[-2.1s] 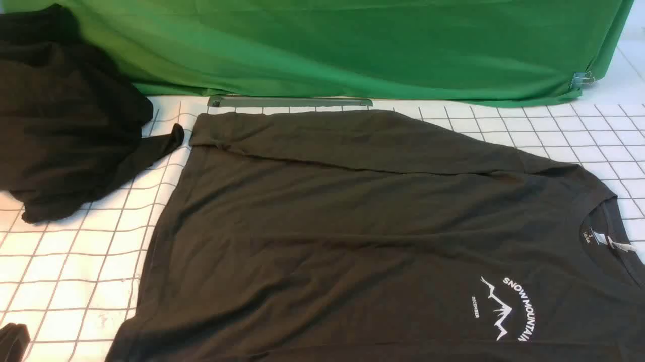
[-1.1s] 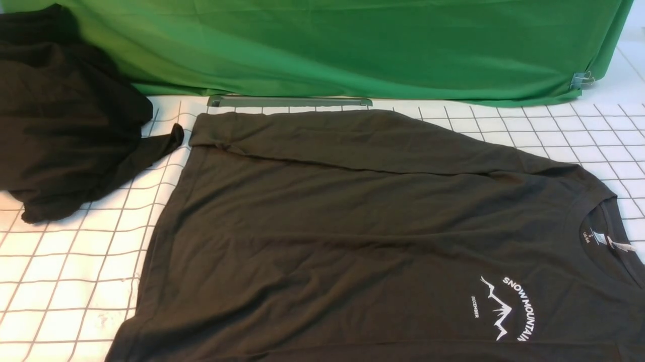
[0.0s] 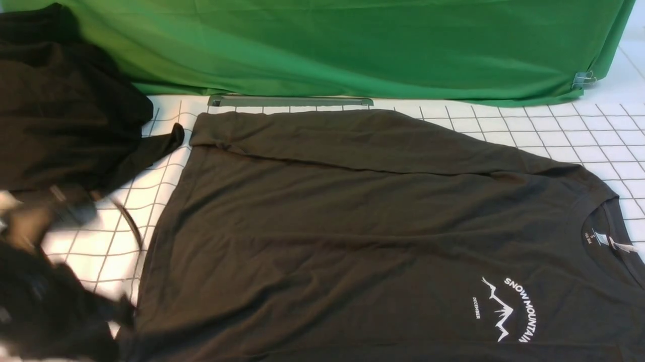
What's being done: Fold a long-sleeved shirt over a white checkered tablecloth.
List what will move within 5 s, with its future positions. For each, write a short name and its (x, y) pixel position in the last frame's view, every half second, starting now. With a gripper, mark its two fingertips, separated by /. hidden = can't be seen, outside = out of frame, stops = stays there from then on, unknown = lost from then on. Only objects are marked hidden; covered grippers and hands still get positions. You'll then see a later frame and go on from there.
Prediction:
robot's left gripper: (108, 349)/(108, 349) outside outside outside (193, 164)/(196, 165) (204, 144)/(205, 145) (201, 135)/(203, 135) (199, 136)/(201, 136) (193, 149)/(195, 149) (194, 159)/(195, 160) (193, 170)/(196, 171)
robot's right gripper: outside outside (599, 243)/(600, 242) (598, 241)/(600, 240) (596, 233)/(599, 232) (563, 328)/(565, 327) outside outside/(453, 340) outside outside outside

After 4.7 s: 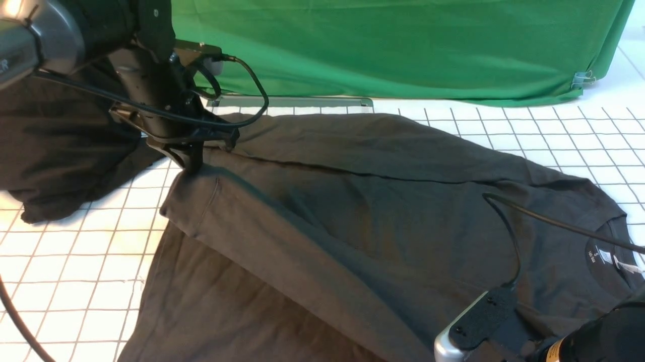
robot's left gripper: (193, 163)/(195, 163) (184, 169)/(197, 173) (165, 136)/(197, 141) (191, 139)/(218, 140) (200, 137)/(223, 137) (201, 111)/(203, 111) (187, 120)/(190, 120) (189, 211)/(192, 211) (164, 210)/(167, 210) (154, 258)/(157, 258) (151, 268)/(155, 268)
robot's right gripper: outside outside outside/(503, 361) (461, 360)/(493, 335) (463, 358)/(495, 332) (464, 359)/(496, 333) (562, 220)/(565, 218) (602, 207)/(603, 207) (535, 173)/(560, 170) (436, 144)/(460, 138) (396, 164)/(415, 154)

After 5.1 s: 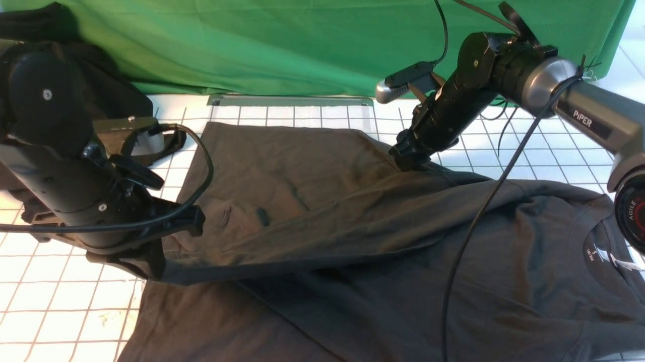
robot's left gripper: (152, 267)/(155, 267) (157, 259)/(160, 259) (155, 258)/(158, 258) (155, 256)/(159, 256) (155, 256)/(159, 256) (151, 255)/(155, 255) (152, 253)/(156, 253) (136, 254)/(167, 254) (164, 265)/(200, 264) (203, 267)/(204, 267) (206, 261)/(206, 261)
robot's right gripper: (399, 164)/(415, 156) (386, 174)/(406, 165) (403, 136)/(403, 135) (390, 147)/(409, 138) (388, 162)/(404, 155) (399, 140)/(400, 139) (400, 122)/(404, 119) (402, 108)/(419, 98) (475, 114)/(491, 108) (424, 164)/(441, 157) (423, 172)/(438, 166)

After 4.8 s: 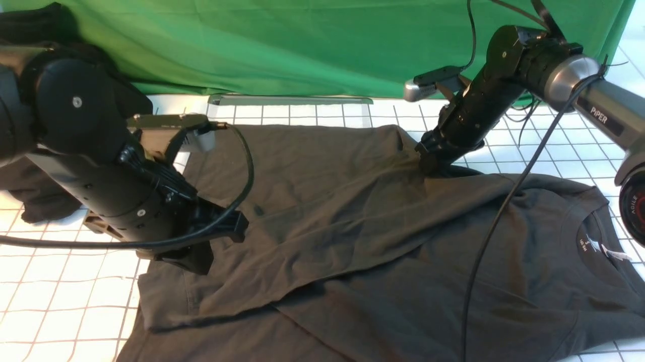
dark long-sleeved shirt: (377, 263) (378, 262) (378, 261) (378, 261) (378, 261) (378, 261) (378, 261) (376, 262) (374, 266) (371, 276) (369, 269)
robot's left gripper: (205, 262)/(206, 262) (206, 261)/(206, 261) (205, 262)/(205, 262) (192, 282)/(192, 282) outside outside outside outside outside outside (71, 336)/(74, 336)
robot's right gripper: (423, 168)/(440, 161) (432, 166)/(433, 165) (448, 134)/(456, 130) (502, 82)/(504, 81) (543, 175)/(544, 174) (473, 279)/(474, 278) (470, 289)/(473, 286) outside outside outside outside/(516, 361)

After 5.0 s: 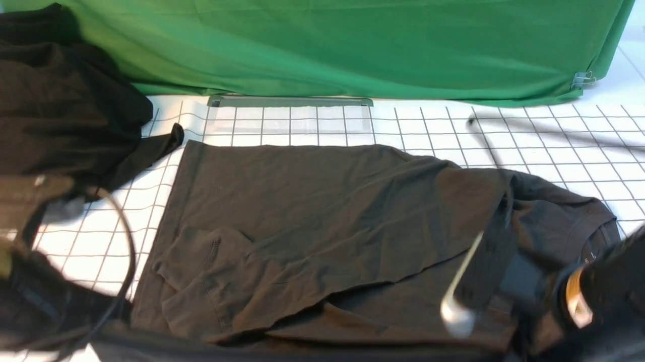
dark long-sleeved shirt: (369, 269) (370, 244) (372, 219) (373, 205) (373, 208) (373, 208) (373, 208) (376, 207) (378, 207) stops
robot's left gripper: (71, 336)/(74, 336) (127, 176)/(129, 176) (154, 108)/(156, 108) (167, 121)/(173, 120) (151, 98)/(177, 99) (236, 199)/(236, 199) (231, 224)/(231, 224) (229, 223)/(229, 223) (227, 222)/(227, 222) (200, 135)/(200, 135) (209, 162)/(215, 161)
robot's right gripper: outside/(516, 361) (494, 212)/(496, 210) (439, 138)/(440, 137) (412, 141)/(436, 123) (552, 101)/(560, 97) (550, 184)/(570, 181) (541, 195)/(544, 194) (564, 163)/(565, 163) (556, 159)/(571, 155) (601, 85)/(602, 85) (617, 168)/(618, 168)

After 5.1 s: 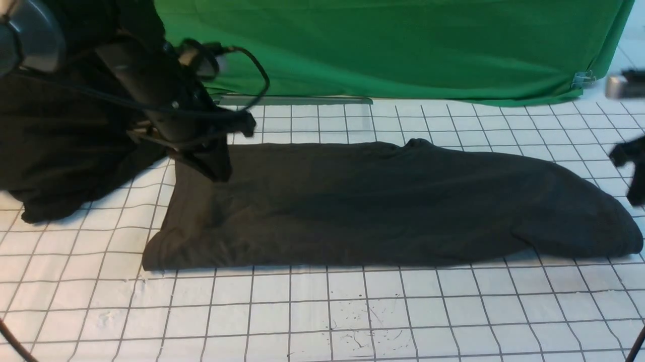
robot's left gripper: (222, 175)/(228, 175) (226, 244)/(232, 244) (229, 244)/(230, 244) (227, 237)/(227, 237) (173, 112)/(175, 112) (173, 148)/(206, 147) (198, 151)/(200, 151) (191, 113)/(193, 113) (191, 114)/(195, 115) (149, 83)/(182, 85) (207, 197)/(207, 197)
robot's right gripper: (635, 202)/(637, 202) (627, 239)/outside outside outside (519, 94)/(540, 92) (407, 135)/(433, 128) (419, 148)/(431, 144) (424, 132)/(425, 132) (419, 124)/(424, 123) (459, 81)/(462, 80) (608, 150)/(614, 149)

